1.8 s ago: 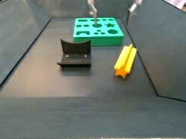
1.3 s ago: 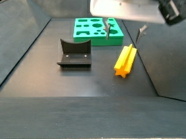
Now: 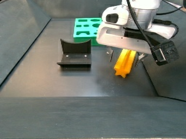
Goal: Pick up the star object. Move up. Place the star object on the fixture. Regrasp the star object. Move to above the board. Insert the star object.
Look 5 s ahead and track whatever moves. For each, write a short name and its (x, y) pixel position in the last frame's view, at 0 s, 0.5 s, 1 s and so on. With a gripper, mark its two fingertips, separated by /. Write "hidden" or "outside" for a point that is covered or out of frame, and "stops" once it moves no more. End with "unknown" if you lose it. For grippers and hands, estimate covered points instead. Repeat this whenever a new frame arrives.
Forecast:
yellow star peg: (126, 61) (126, 61) (125, 61) (124, 62) (125, 62) (126, 59) (127, 55) (129, 46) (132, 32) (130, 20) (117, 12)
gripper: (111, 61)/(133, 66) (110, 65)/(133, 70) (111, 68)/(133, 73) (116, 69)/(126, 72) (117, 70)/(127, 72) (118, 70)/(128, 72) (118, 65)/(128, 67) (119, 56)/(131, 59) (122, 43)/(134, 46) (126, 26)/(140, 28) (111, 19)/(122, 20)

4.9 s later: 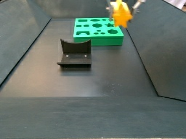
yellow star peg: (120, 13) (106, 10) (97, 9) (88, 9) (78, 11) (75, 20) (75, 31) (75, 37) (75, 42) stops
gripper: (114, 20)/(125, 21) (101, 17)/(111, 18) (91, 16)/(101, 17) (82, 17)/(93, 17) (73, 18)/(85, 18) (69, 25)/(80, 25) (71, 43)/(81, 43) (70, 56)/(79, 56) (64, 56)/(85, 56) (61, 44)/(84, 44) (58, 30)/(83, 29)

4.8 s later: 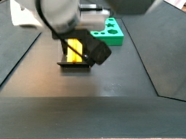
gripper: (59, 34)/(83, 34) (57, 16)/(82, 15) outside outside outside outside outside outside (62, 7)/(86, 4) (65, 24)/(86, 22) (70, 34)/(82, 33)

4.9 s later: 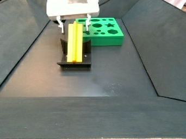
yellow star peg: (75, 42) (77, 35) (79, 22) (81, 8) (82, 1) hidden hidden hidden hidden (105, 1) (107, 4)
gripper: (66, 34)/(86, 32) (73, 27)/(82, 26) (75, 11)/(84, 10) outside outside outside outside outside outside outside outside

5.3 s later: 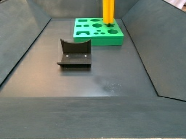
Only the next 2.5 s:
yellow star peg: (109, 6) (111, 8) (111, 9) (110, 9) (110, 10) (110, 12)
gripper: outside outside outside outside outside (108, 3)/(114, 4)

